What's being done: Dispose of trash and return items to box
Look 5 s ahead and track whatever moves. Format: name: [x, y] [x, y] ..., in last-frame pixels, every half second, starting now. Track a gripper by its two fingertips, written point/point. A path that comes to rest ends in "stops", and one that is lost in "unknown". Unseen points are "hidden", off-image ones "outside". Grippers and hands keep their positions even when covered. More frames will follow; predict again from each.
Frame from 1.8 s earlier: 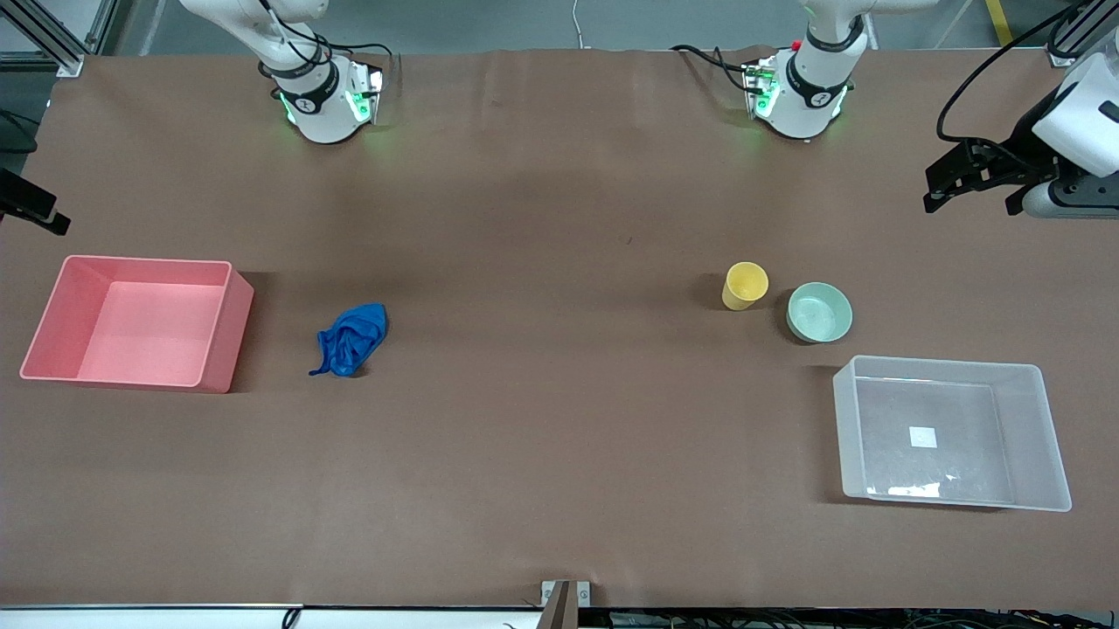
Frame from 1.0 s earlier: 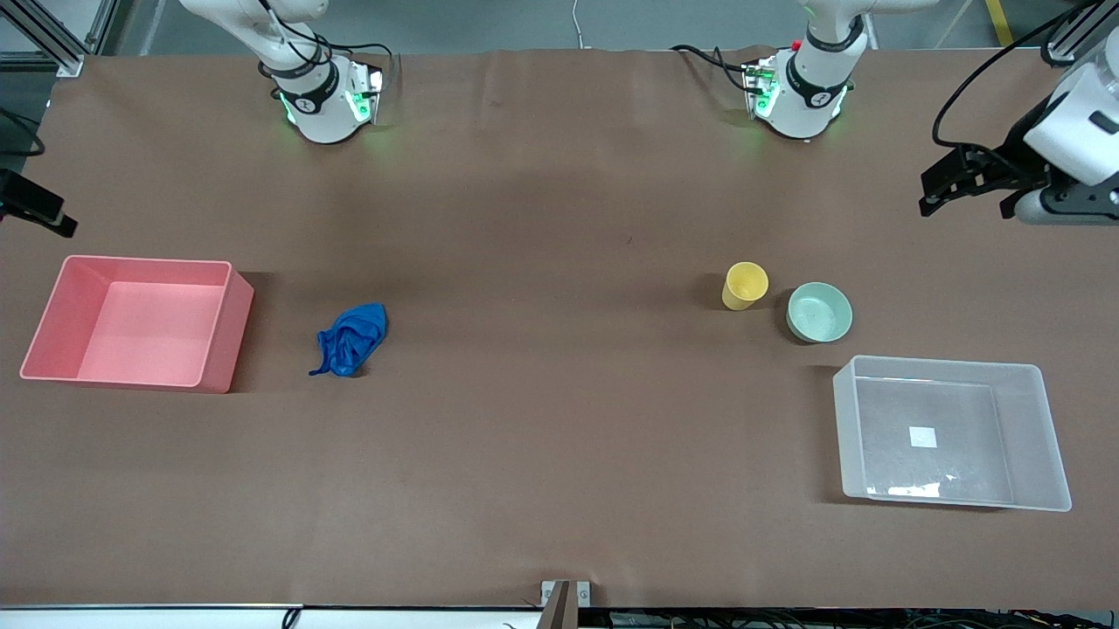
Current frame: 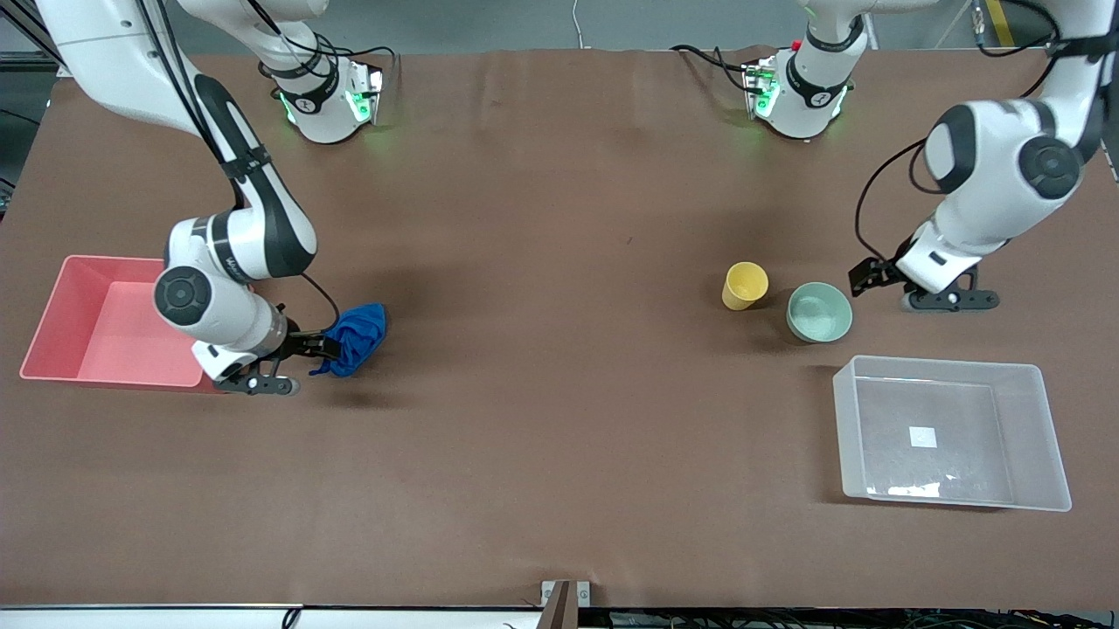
crumpled blue cloth: [351, 339] [351, 339] [351, 339] [300, 333] [126, 310] [152, 323] [182, 328] stops
mint green bowl: [818, 313] [818, 313] [818, 313] [822, 301] [872, 297] [924, 386] [915, 409] [910, 413] [904, 415] stops
robot's left gripper: [855, 294]/[903, 294] [828, 319]/[871, 319] [829, 322]/[848, 322] [843, 313]/[846, 313] [899, 303]/[901, 303] [952, 393]/[954, 393] [942, 415]/[944, 415] [928, 421]/[935, 421] [940, 431]/[984, 434] [941, 346]/[1001, 353] [837, 262]/[895, 267]
robot's right gripper: [285, 352]/[332, 355] [306, 349]/[350, 351] [331, 351]/[351, 352] [303, 347]/[310, 347] [109, 331]/[118, 331] [134, 338]/[141, 338] [146, 339]/[175, 336] [59, 325]/[118, 327] outside/[60, 266] outside/[36, 225] outside/[35, 224]

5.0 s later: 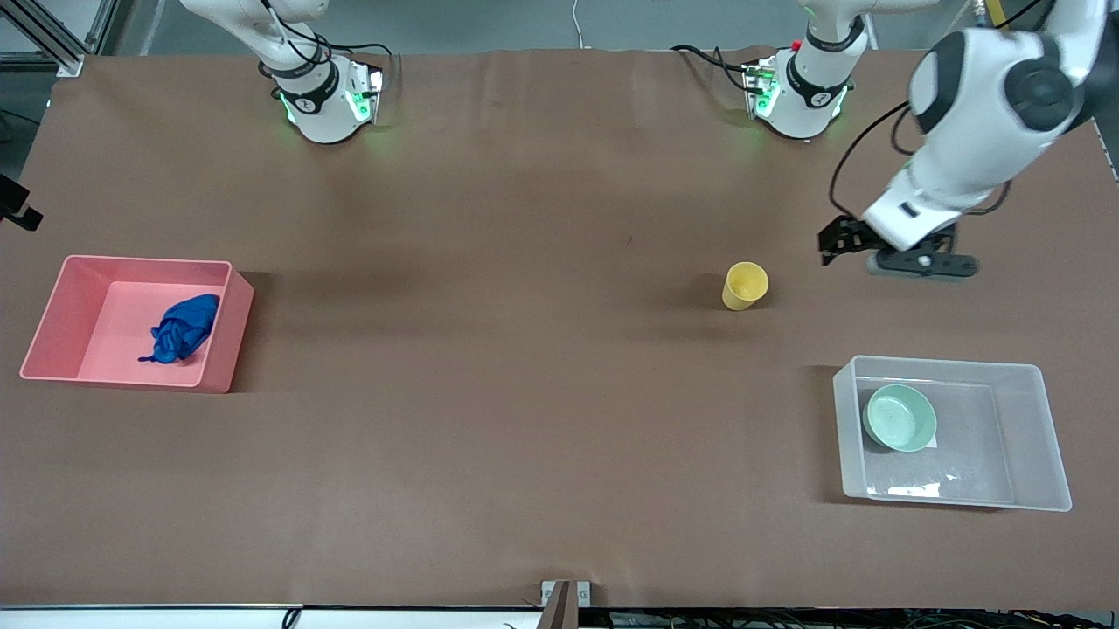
yellow cup: [745, 285] [745, 285] [745, 285] [749, 290] [810, 327] [888, 373] [910, 395] stops
robot's left gripper: [829, 262]/[886, 267] [764, 277]/[811, 286] [739, 281]/[766, 288] [755, 294]/[757, 294] [842, 334]/[844, 335] [931, 397]/[934, 398] [922, 401]/[927, 403] [925, 412]/[969, 423] [997, 376]/[1064, 385] [981, 261]/[1051, 266] [979, 221]/[1054, 228]

